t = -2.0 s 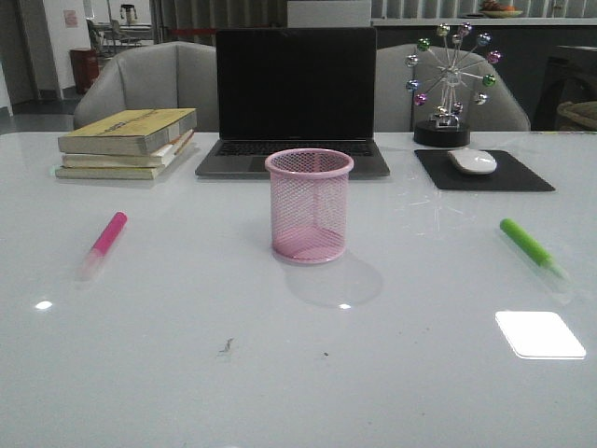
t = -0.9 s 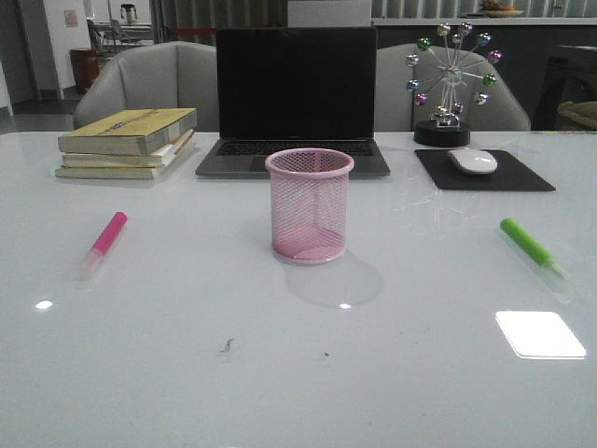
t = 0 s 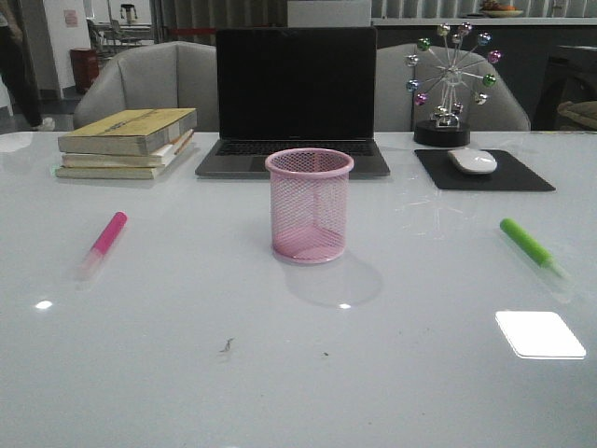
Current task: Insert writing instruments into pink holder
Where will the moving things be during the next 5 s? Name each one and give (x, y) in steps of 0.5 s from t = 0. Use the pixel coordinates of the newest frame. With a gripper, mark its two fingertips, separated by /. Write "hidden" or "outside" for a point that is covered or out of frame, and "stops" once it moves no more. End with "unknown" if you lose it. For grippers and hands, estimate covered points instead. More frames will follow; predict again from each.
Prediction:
green highlighter pen: (534, 249) (534, 249) (534, 249) (534, 249) (534, 249) (534, 249) (534, 249) (534, 249) (534, 249) (532, 248) (471, 202)
robot's right gripper: outside outside outside outside (583, 31)/outside (521, 172)/(561, 170) (513, 213)/(551, 212) (517, 228)/(549, 227) (512, 248)/(544, 248) (512, 248)/(537, 248) (464, 177)/(488, 179)

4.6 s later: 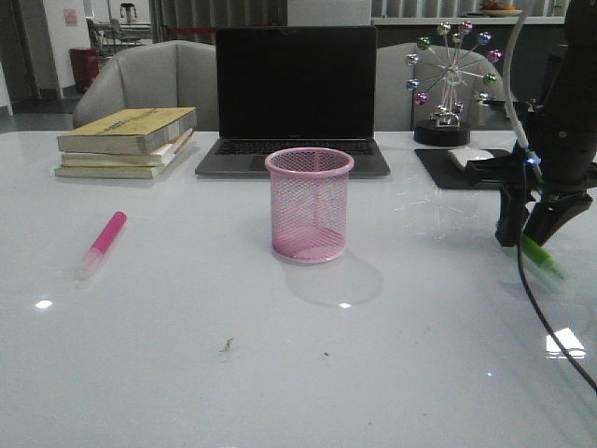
green highlighter pen: (532, 248) (456, 192) (380, 135) (305, 79) (306, 118) (303, 131) (305, 160) (308, 191) stops
robot's right gripper: (507, 246)/(533, 247) (448, 151)/(471, 154) (320, 62)/(341, 65) (283, 44)/(306, 44) (282, 92)/(304, 90) (281, 102)/(303, 101) (276, 115)/(306, 113) (429, 4)/(461, 4) outside outside outside

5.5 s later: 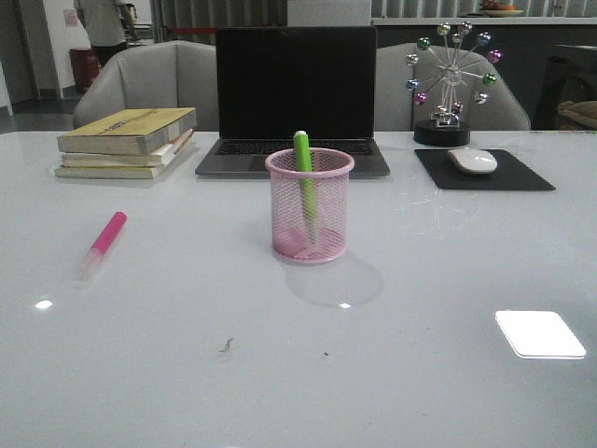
pink highlighter pen: (102, 245) (102, 245) (102, 245) (102, 245) (111, 245) (126, 246) (112, 248) (160, 173) (240, 67) (306, 52) (327, 90)
robot's left gripper: outside outside (13, 71)/(60, 70) (62, 186)/(103, 182) (107, 215)/(146, 212) (114, 236)/(151, 233) (123, 236)/(140, 235) (178, 168)/(193, 167) (236, 33)/(252, 31) (320, 3)/outside (336, 62)/(355, 59)

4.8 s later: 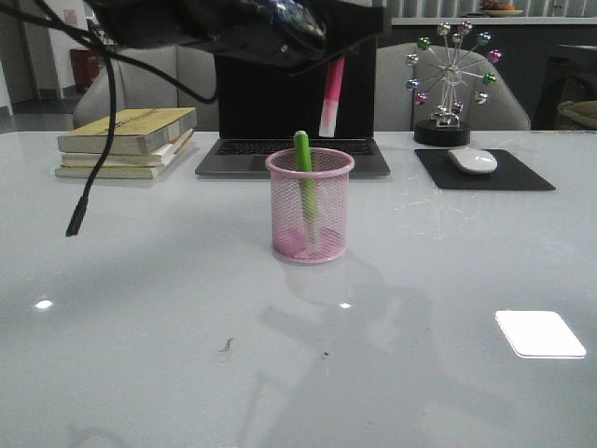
pink highlighter pen: (333, 86) (317, 97) (305, 140) (300, 193) stops
robot's left gripper: (336, 51)/(354, 48) (323, 75)/(341, 72) (304, 80)/(332, 75) (257, 16)/(285, 11) outside outside outside stops

